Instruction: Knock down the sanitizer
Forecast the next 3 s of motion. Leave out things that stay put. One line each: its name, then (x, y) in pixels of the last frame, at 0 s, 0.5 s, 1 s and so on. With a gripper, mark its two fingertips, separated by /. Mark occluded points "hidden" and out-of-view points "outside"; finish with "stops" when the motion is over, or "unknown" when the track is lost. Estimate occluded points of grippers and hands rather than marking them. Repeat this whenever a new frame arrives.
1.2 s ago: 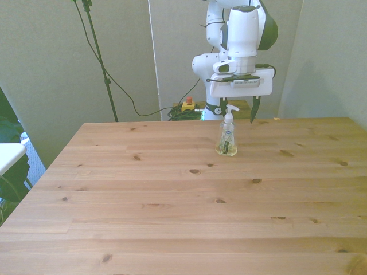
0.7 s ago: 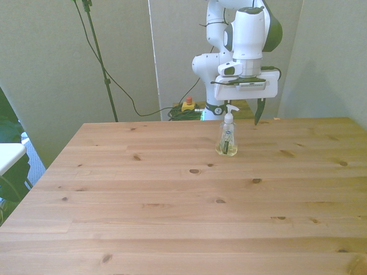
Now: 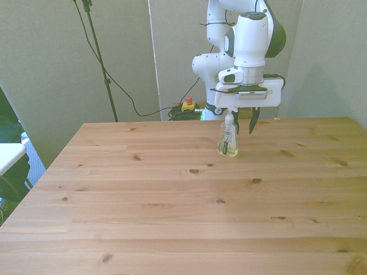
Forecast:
clear sanitizer pump bottle: (228, 137) (228, 137) (226, 139) (214, 163) (210, 170) stops
robot gripper: (238, 135)/(250, 135) (241, 136)/(244, 136) (231, 133)/(232, 133) (216, 143)/(218, 143) (210, 150)/(212, 150) (206, 155)/(208, 155) (199, 152)/(212, 153)

